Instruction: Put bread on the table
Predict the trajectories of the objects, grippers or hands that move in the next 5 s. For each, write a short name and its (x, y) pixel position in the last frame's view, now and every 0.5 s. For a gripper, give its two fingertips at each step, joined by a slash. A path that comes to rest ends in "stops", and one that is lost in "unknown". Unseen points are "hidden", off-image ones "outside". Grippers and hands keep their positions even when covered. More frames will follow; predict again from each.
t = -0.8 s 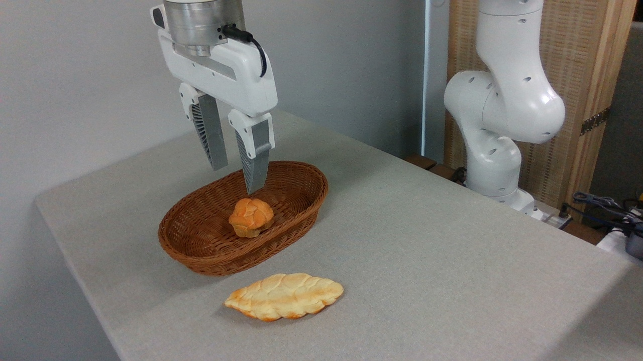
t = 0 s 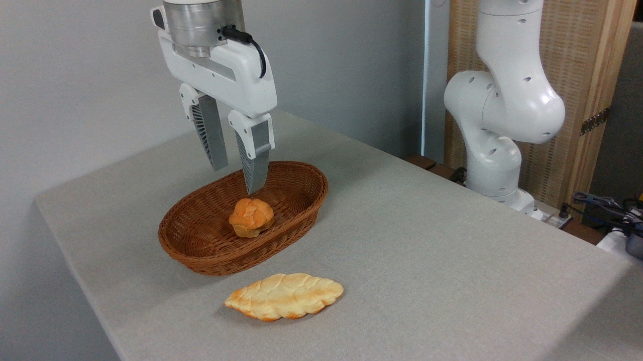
round orange bread roll: (251, 218) (251, 218) (251, 218) (251, 218) (252, 218) (253, 219) (253, 219) (248, 214) (231, 198) (282, 263) (323, 324)
robot gripper: (219, 167)/(253, 193) (223, 161)/(246, 185) (232, 178)/(253, 202) (235, 186)/(254, 209) (241, 199)/(259, 221) (244, 205)/(261, 227) (245, 206)/(260, 225) (242, 203)/(254, 218) (225, 186)/(237, 199) (274, 246)/(289, 263) (313, 310)/(330, 328)

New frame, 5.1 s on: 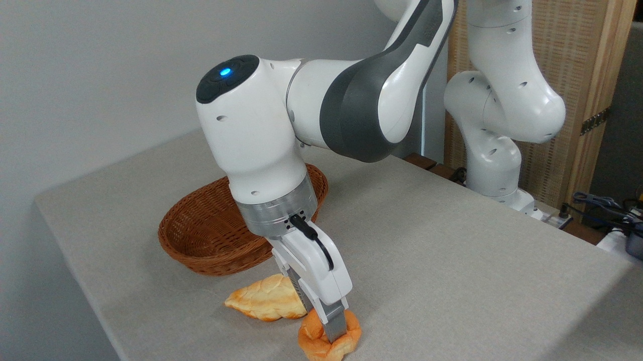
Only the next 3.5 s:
robot gripper: (320, 322)/(337, 340) (303, 309)/(332, 339) (244, 248)/(281, 281) (195, 170)/(226, 197) (205, 166)/(237, 192) (215, 162)/(248, 187) (219, 163)/(252, 186) (221, 164)/(254, 187)

